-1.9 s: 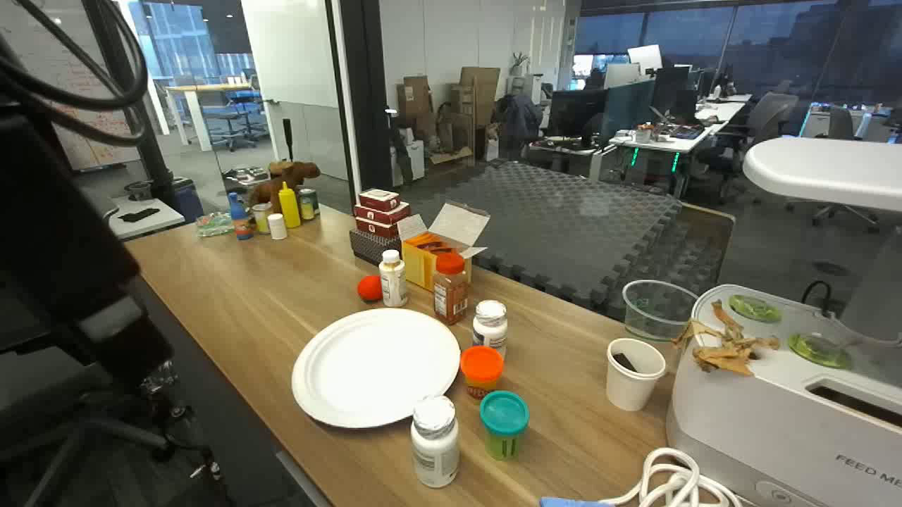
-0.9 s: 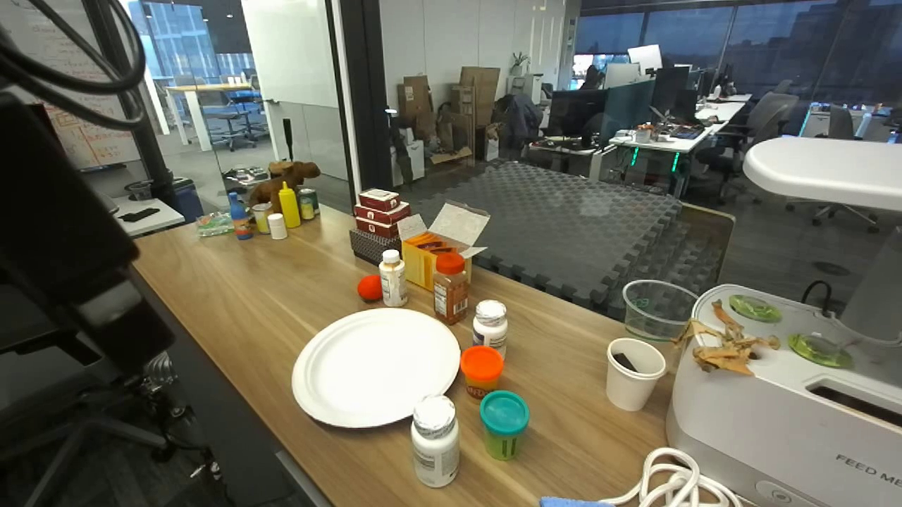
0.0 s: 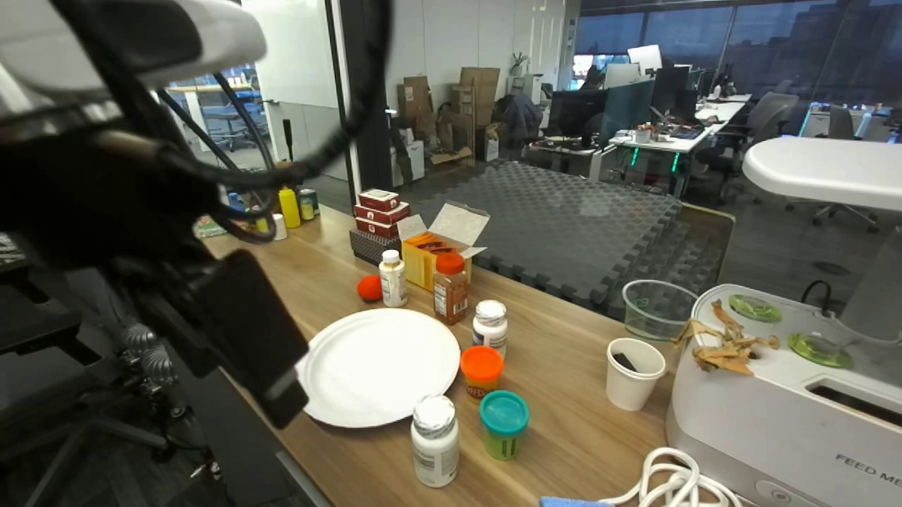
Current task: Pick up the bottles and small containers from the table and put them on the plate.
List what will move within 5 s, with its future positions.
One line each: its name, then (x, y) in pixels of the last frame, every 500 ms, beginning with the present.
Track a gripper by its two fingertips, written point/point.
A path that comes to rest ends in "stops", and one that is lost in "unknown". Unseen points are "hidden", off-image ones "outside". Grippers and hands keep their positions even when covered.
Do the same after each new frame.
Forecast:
white pill bottle: (435, 442) (435, 442) (435, 443) (435, 444) (421, 415) (398, 378) (373, 342) (385, 331) (400, 325) (414, 331) (419, 334)
gripper: (291, 408)/(215, 369) (398, 453)/(327, 408) (465, 436)/(396, 394) (461, 448)/(417, 414) (452, 433)/(421, 410) (405, 358)/(375, 346) (383, 336)/(355, 332) (395, 311)/(369, 310) (411, 310)/(385, 309) (428, 318)/(402, 315) (444, 303)/(392, 298)

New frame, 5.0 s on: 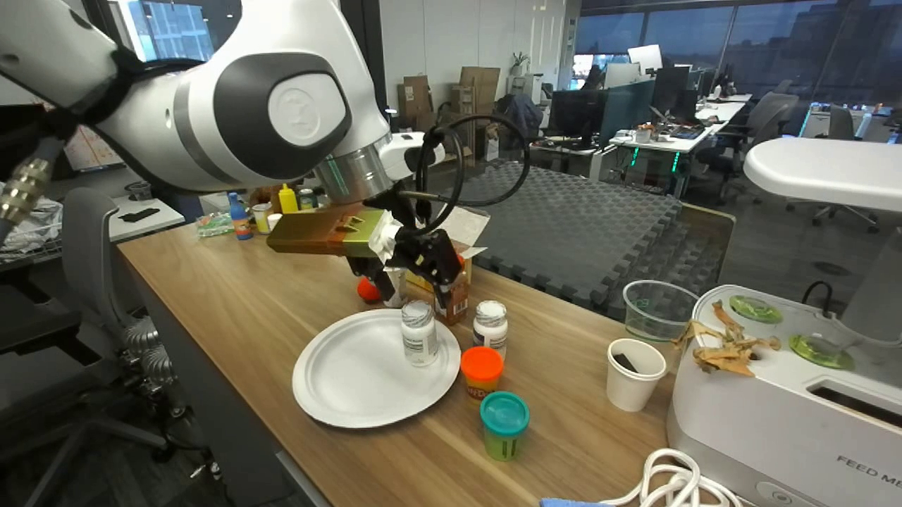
green tub with teal lid: (503, 425) (503, 425) (503, 425) (503, 425) (503, 425) (507, 428) (512, 427) (485, 416) (424, 394) (397, 379) (394, 369)
gripper: (444, 303)/(392, 298) (486, 299)/(418, 290) (511, 398)/(431, 374) (521, 461)/(442, 427) (536, 443)/(462, 410) (535, 452)/(483, 427) (530, 446)/(489, 427) (533, 438)/(488, 421) (442, 409)/(403, 397) (411, 380)/(375, 372) (412, 377)/(377, 370)

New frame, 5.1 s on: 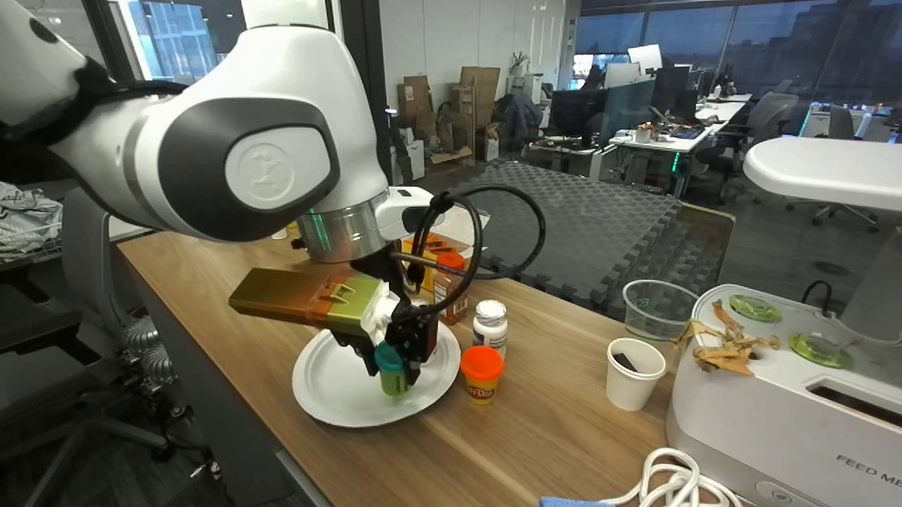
gripper: (413, 378)/(378, 371) (422, 382)/(388, 375) (428, 379)/(395, 372) (438, 373)/(384, 362) (444, 364)/(384, 352) (467, 336)/(404, 324) (498, 351)/(431, 336) (514, 373)/(448, 355) (517, 388)/(460, 369) (507, 385)/(471, 373) (520, 388)/(483, 375)

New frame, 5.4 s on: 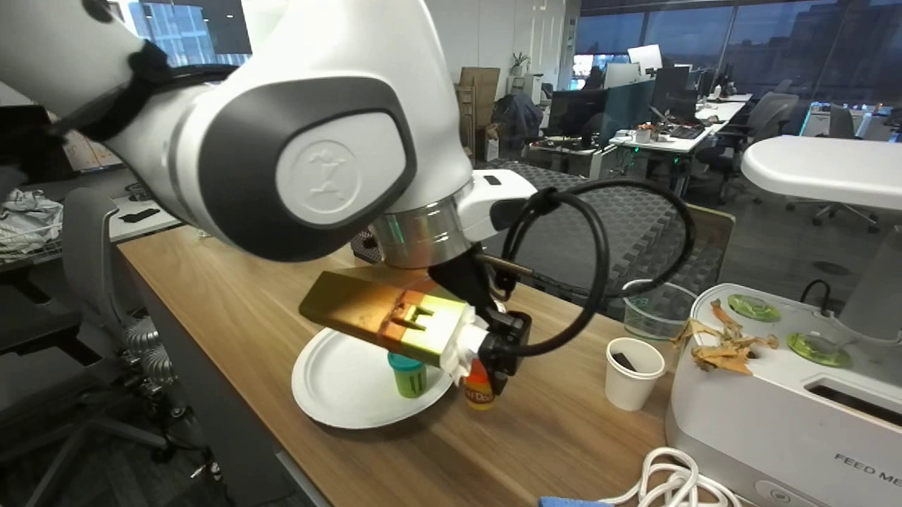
Play-Doh tub with orange lid: (479, 379) (422, 380) (365, 382) (313, 383) (335, 382) (358, 382) (358, 386) stops
gripper: (499, 386)/(460, 373) (396, 373)/(360, 364) (322, 376)/(287, 369) (325, 387)/(291, 380) (356, 388)/(323, 380) (371, 385)/(339, 376) (367, 397)/(334, 387) (375, 395)/(324, 381) (384, 380)/(325, 366) (422, 320)/(358, 313) (447, 300)/(380, 297)

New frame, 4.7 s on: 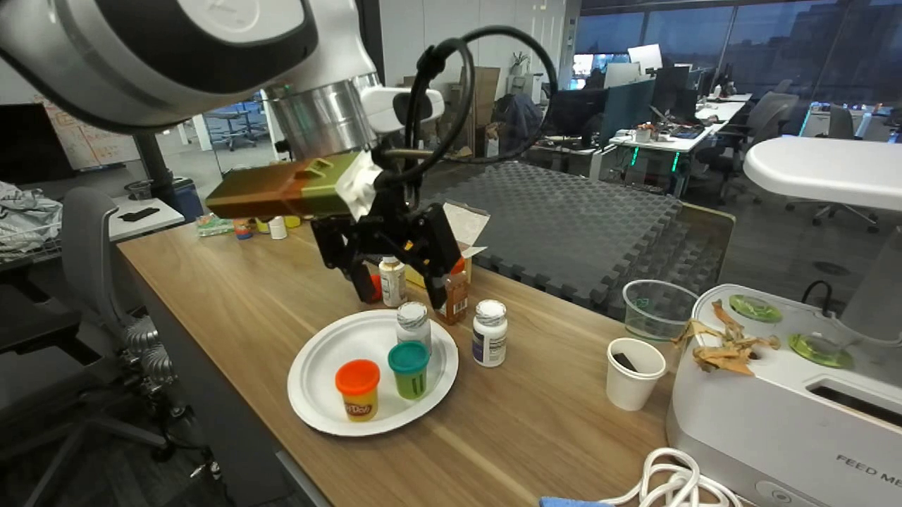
white pill bottle with blue label: (489, 334) (489, 334) (489, 334) (489, 334) (489, 334) (490, 332) (486, 314) (456, 255) (410, 257) (362, 264) (361, 308)
gripper: (439, 303)/(373, 299) (447, 301)/(379, 297) (469, 309)/(397, 306) (513, 312)/(444, 304) (522, 317)/(457, 307) (510, 325)/(477, 317) (503, 304)/(474, 298) (473, 238)/(445, 238) (408, 206)/(382, 208) (372, 246)/(347, 247) (372, 291)/(348, 290)

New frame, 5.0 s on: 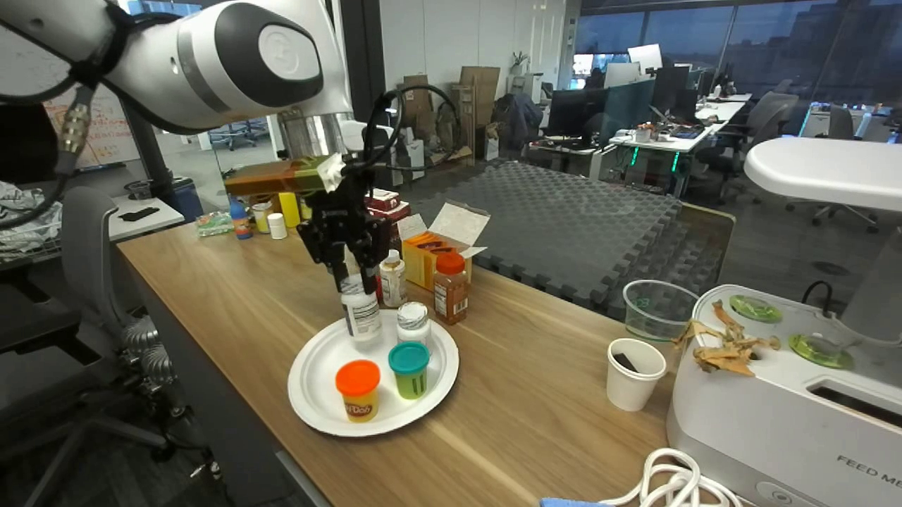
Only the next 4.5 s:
white pill bottle with blue label: (361, 308) (371, 332) (372, 341) (372, 350) stops
gripper: (372, 291)/(348, 290) (383, 318)/(359, 314) (382, 325)/(358, 321) (375, 339)/(352, 332) (385, 345)/(362, 338) (383, 334)/(360, 327) (381, 338)/(354, 330) (391, 338)/(343, 323) (401, 297)/(350, 289) (411, 207)/(354, 212)

